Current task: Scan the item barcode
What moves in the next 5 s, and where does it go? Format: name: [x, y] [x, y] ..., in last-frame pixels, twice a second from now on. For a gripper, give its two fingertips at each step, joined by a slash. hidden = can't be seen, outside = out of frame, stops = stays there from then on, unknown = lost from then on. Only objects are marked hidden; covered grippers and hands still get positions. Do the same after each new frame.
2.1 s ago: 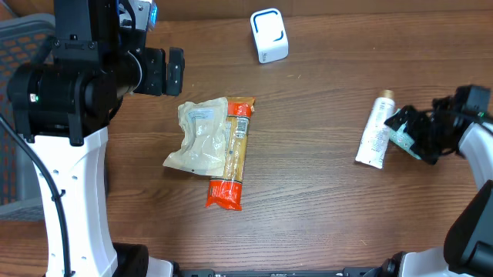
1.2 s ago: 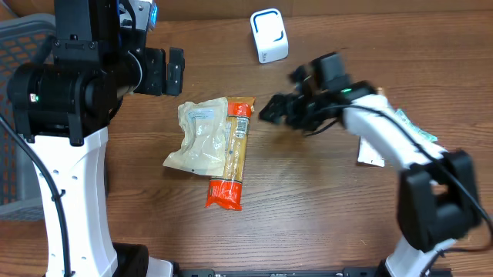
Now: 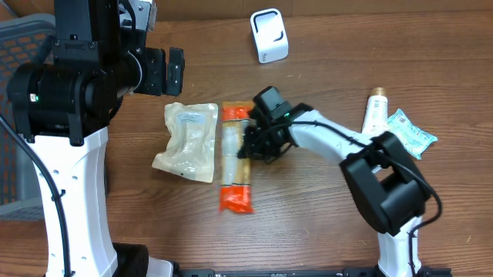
orange spaghetti packet: [236, 157] [299, 156] [283, 157] [283, 157] [283, 157] [281, 158] [298, 137] [276, 146] [268, 140] [268, 123] [269, 107]
robot's right gripper: [241, 157]/[243, 157] [298, 149]/[299, 149] [268, 170]/[287, 158] [280, 147]/[305, 139] [276, 184]/[300, 174] [283, 180]/[288, 179] [303, 151]/[309, 149] [275, 169]/[297, 152] [268, 175]/[292, 157] [281, 164]/[284, 162] [265, 155]/[268, 153]

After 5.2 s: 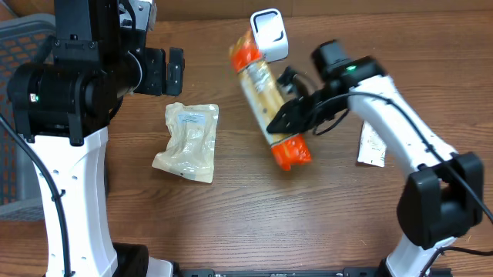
orange spaghetti packet: [269, 101] [282, 85] [291, 43] [292, 23] [290, 28] [292, 32] [295, 33] [303, 40] [326, 33] [345, 84] [364, 135]
robot's right gripper: [271, 131]/[274, 130] [281, 117]/[283, 117] [295, 55]/[300, 52] [303, 35]/[306, 32] [309, 43]/[311, 40] [312, 44]/[315, 41] [316, 41]/[318, 38] [316, 59]/[319, 56] [337, 43]/[343, 40] [351, 120]/[357, 121] [355, 156]/[360, 158]

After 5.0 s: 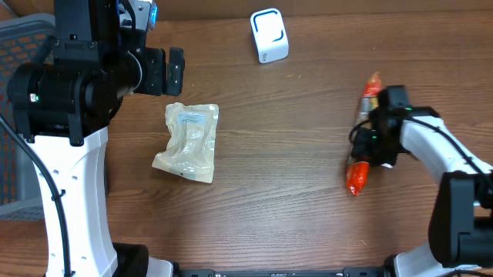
orange spaghetti packet: [364, 135] [396, 142] [404, 143] stops
beige and brown pouch: [189, 142] [189, 142] [189, 142] [189, 142] [184, 143] [165, 143] [164, 143] [164, 143] [170, 144] [203, 145] [264, 145]
white tube with gold cap: [381, 129] [423, 138] [433, 139] stops
robot's right gripper: [355, 156]/[360, 158] [374, 150]/[404, 171] [356, 65]/[386, 81] [221, 119]/[246, 121] [193, 138]/[213, 136] [189, 150]/[193, 149] [204, 136]/[205, 136] [162, 120]/[169, 110] [172, 132]/[180, 117] [208, 139]/[218, 121] [271, 129]/[287, 108]

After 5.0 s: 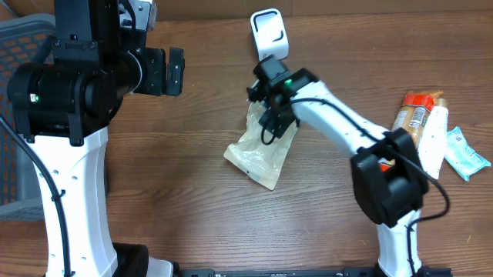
beige and brown pouch: [264, 145] [264, 145] [264, 145] [269, 141] [280, 133] [278, 124] [245, 137] [235, 158] [241, 161] [245, 156] [248, 153]
robot's right gripper: [271, 129]/[287, 108] [219, 112]/[243, 92] [213, 148]/[236, 125] [229, 163]/[246, 138] [261, 136]/[263, 134] [256, 135]/[256, 135] [230, 116]/[230, 116] [232, 145]/[232, 145] [271, 126]/[286, 127] [270, 109]/[297, 94] [237, 134]/[248, 103]

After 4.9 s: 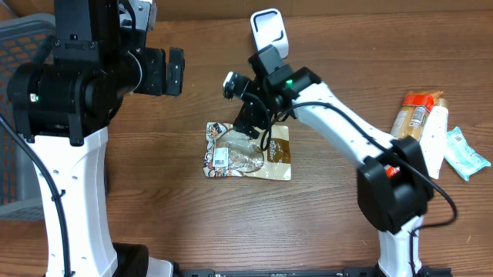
beige and brown pouch: [247, 152] [249, 157] [256, 148] [267, 130] [260, 131] [258, 131] [259, 123] [260, 113] [261, 103] [264, 90] [271, 56]
robot's right gripper: [236, 130]/[249, 98] [240, 147]/[248, 123] [250, 150]/[250, 150] [278, 124]/[278, 124] [270, 121]/[289, 125] [277, 117]/[290, 123] [236, 130]/[244, 134] [249, 132]/[249, 132] [266, 101]/[266, 101] [271, 114]/[271, 114] [286, 51]/[286, 51]

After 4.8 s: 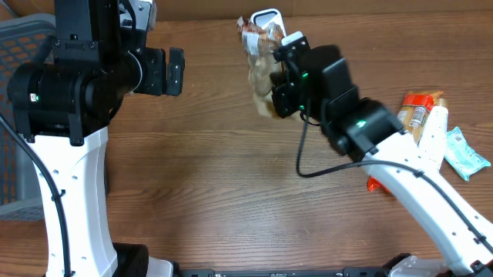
beige and brown pouch: [266, 69] [280, 37] [291, 33] [287, 33] [287, 34] [293, 37] [304, 33] [367, 104] [390, 138] [369, 143] [360, 145]
robot's right gripper: [276, 77]/[276, 77] [283, 32]/[283, 32] [294, 38]/[294, 38] [287, 34]/[287, 34] [287, 38]/[287, 38] [294, 42]/[294, 42] [306, 27]/[306, 27] [365, 107]/[365, 107] [387, 131]/[391, 133] [394, 129]/[434, 140] [355, 81]/[400, 78]

